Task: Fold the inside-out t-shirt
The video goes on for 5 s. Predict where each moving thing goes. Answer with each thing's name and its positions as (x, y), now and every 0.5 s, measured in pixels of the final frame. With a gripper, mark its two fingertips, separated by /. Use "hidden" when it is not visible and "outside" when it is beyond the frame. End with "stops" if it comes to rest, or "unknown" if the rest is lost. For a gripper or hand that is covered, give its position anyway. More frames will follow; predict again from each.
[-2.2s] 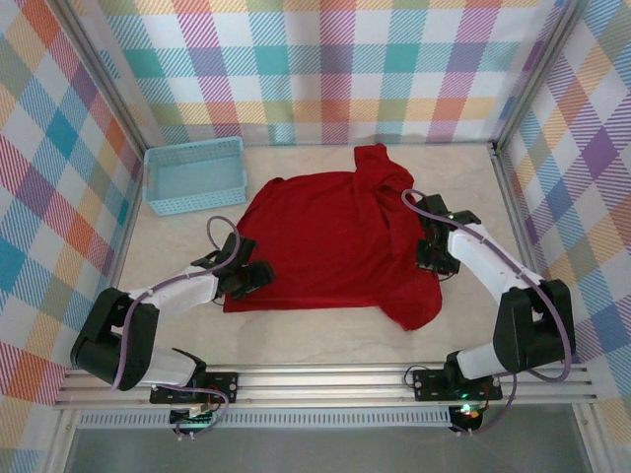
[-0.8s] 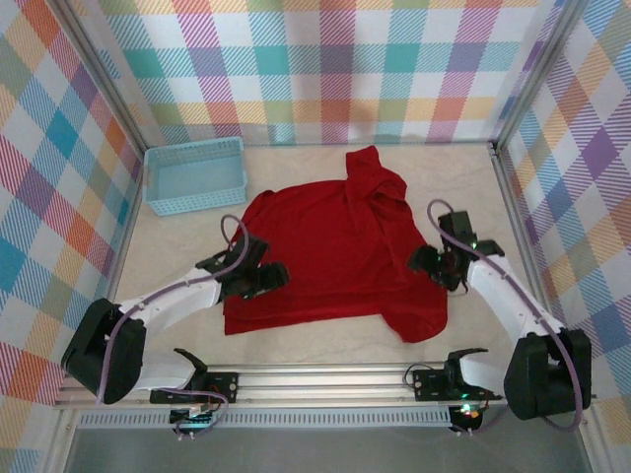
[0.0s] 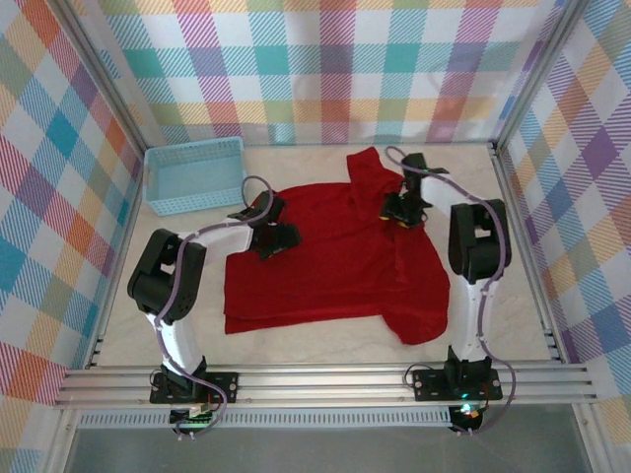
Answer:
red t-shirt: (340, 257) (345, 258) (345, 258) (353, 268) (354, 269) (358, 271) stops
robot's left gripper: (273, 250)/(294, 241) (270, 256)/(291, 246) (272, 246)/(293, 237) (287, 273)/(310, 266) (263, 207)/(286, 200) (266, 213)/(281, 212) (268, 223)/(274, 222) (288, 201)/(302, 203) (288, 198)/(302, 202) (294, 200)/(304, 204) (295, 203)/(305, 208)
robot's right gripper: (386, 218)/(400, 224) (408, 206)/(423, 213) (388, 205)/(401, 211) (428, 216)/(442, 225) (372, 196)/(389, 200) (388, 221)/(404, 226) (398, 229)/(414, 235) stops

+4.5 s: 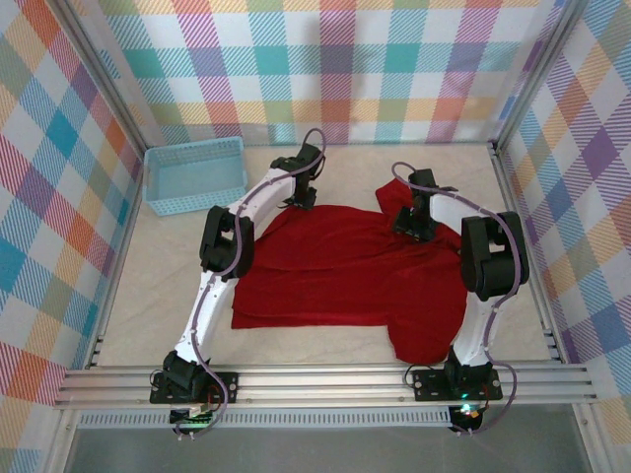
red t-shirt: (361, 272) (361, 272) (361, 272) (361, 272) (361, 272) (362, 282) (356, 295) (356, 295) (356, 294) (354, 284) (349, 267)
robot's left gripper: (294, 200)/(304, 204) (295, 203)/(305, 208) (300, 198)/(308, 201) (298, 203)/(310, 209) (296, 205)/(296, 205) (255, 217)/(256, 216) (243, 272)/(243, 272) (242, 276)/(242, 276) (242, 276)/(242, 276) (229, 238)/(229, 238) (232, 257)/(232, 256)
robot's right gripper: (398, 231)/(414, 237) (398, 231)/(414, 237) (398, 231)/(414, 237) (398, 231)/(414, 237) (400, 232)/(415, 238) (400, 248)/(415, 253) (392, 247)/(413, 252) (376, 207)/(390, 207) (373, 210)/(382, 210) (396, 157)/(396, 157) (445, 164)/(446, 164)

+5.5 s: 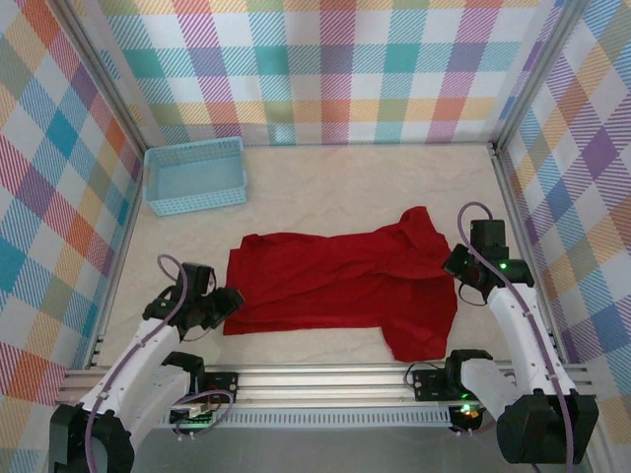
red t-shirt: (352, 284) (352, 284) (352, 284) (352, 284) (352, 284) (348, 279) (345, 258) (342, 227) (373, 214) (385, 219) (368, 228)
robot's left gripper: (229, 311)/(240, 301) (234, 288)/(247, 281) (236, 282)/(250, 276) (239, 282)/(249, 278) (244, 279)/(246, 278) (244, 234)/(244, 234) (213, 171)/(213, 171) (197, 151)/(197, 151) (146, 148)/(146, 147) (132, 138)/(132, 138) (209, 163)/(209, 163)
robot's right gripper: (457, 264)/(457, 264) (452, 257)/(453, 257) (451, 257)/(451, 257) (450, 257)/(451, 257) (450, 257)/(450, 258) (455, 226)/(456, 227) (457, 129)/(458, 130) (478, 100)/(479, 100) (582, 96)/(584, 96) outside (468, 86)/(469, 86)

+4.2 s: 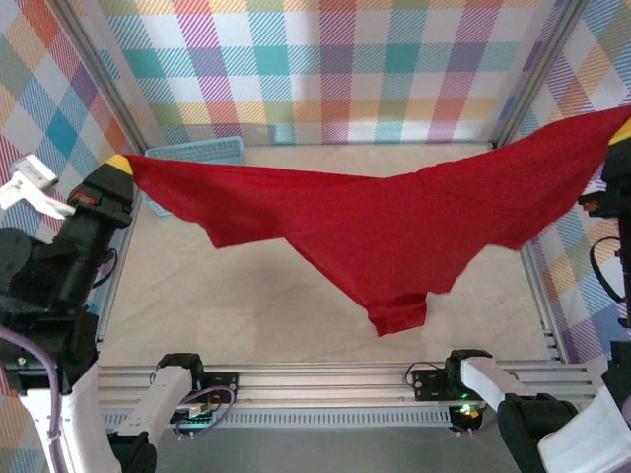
red t-shirt: (394, 214) (378, 223) (362, 231) (349, 239) (349, 248) (350, 259) stops
robot's left gripper: (123, 154)/(123, 154) (167, 137)/(167, 137) (226, 176)/(226, 176) (225, 156)/(226, 156) (229, 176)/(229, 176) (226, 203)/(226, 203) (230, 237)/(230, 237) (219, 240)/(229, 232) (255, 199)/(267, 192) (250, 228)/(265, 220) (251, 221)/(270, 210)
robot's right gripper: outside (572, 40)/(573, 41) (436, 110)/(437, 110) (422, 109)/(422, 109) (427, 145)/(427, 145) (436, 201)/(437, 201) (440, 237)/(440, 238) (441, 235)/(453, 243) (418, 184)/(431, 192) (429, 190)/(438, 198) (434, 166)/(445, 175)

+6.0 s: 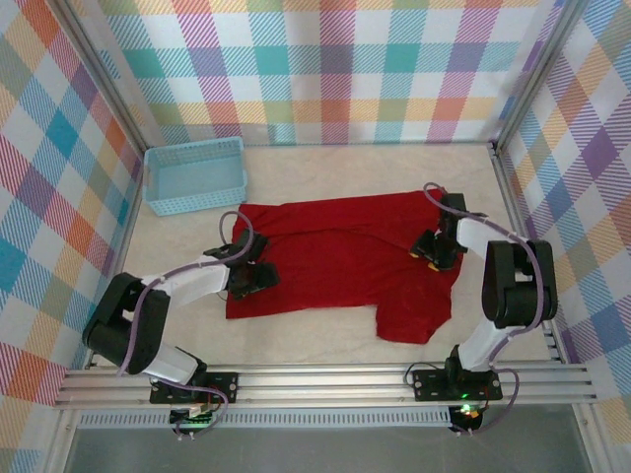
red t-shirt: (352, 258) (354, 251) (356, 243) (356, 240) stops
robot's left gripper: (248, 289)/(272, 280) (260, 269)/(283, 260) (238, 294)/(260, 287) (243, 295)/(250, 293) (249, 287)/(251, 286) (252, 283)/(253, 283) (255, 275)/(255, 275) stops
robot's right gripper: (416, 255)/(430, 264) (428, 231)/(441, 241) (429, 263)/(445, 273) (438, 282)/(456, 296) (432, 294)/(438, 298) (430, 262)/(431, 262) (410, 237)/(426, 242) (438, 265)/(447, 272) (400, 233)/(408, 239) (420, 241)/(429, 247) (418, 249)/(428, 256)

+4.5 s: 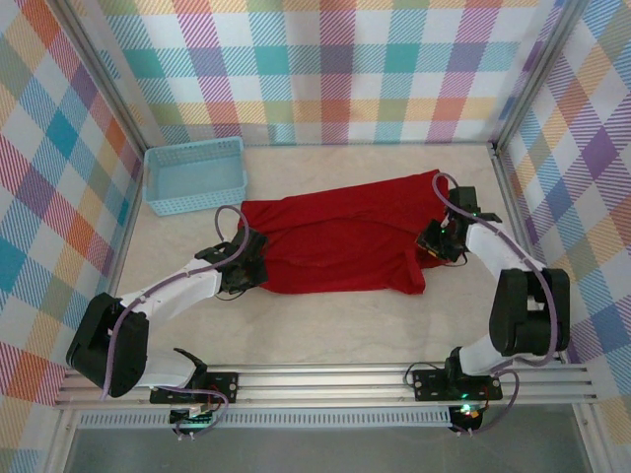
red t-shirt: (354, 237) (354, 237) (356, 239) (358, 241) (360, 239) (357, 227) (355, 225) stops
robot's left gripper: (253, 276)/(253, 276) (253, 276)/(253, 276) (252, 276)/(252, 276) (242, 282)/(243, 282) (242, 286)/(242, 285) (233, 238)/(233, 238) (237, 236)/(245, 231) (251, 223)/(273, 213) (251, 240)/(274, 230) (244, 237)/(274, 225) (237, 246)/(267, 234)
robot's right gripper: (420, 243)/(429, 249) (418, 249)/(428, 256) (428, 247)/(429, 247) (465, 257)/(465, 257) (475, 247)/(476, 247) (455, 192)/(456, 192) (442, 181)/(448, 184) (412, 188)/(430, 196) (417, 207)/(433, 218) (425, 201)/(453, 214) (423, 214)/(453, 225)

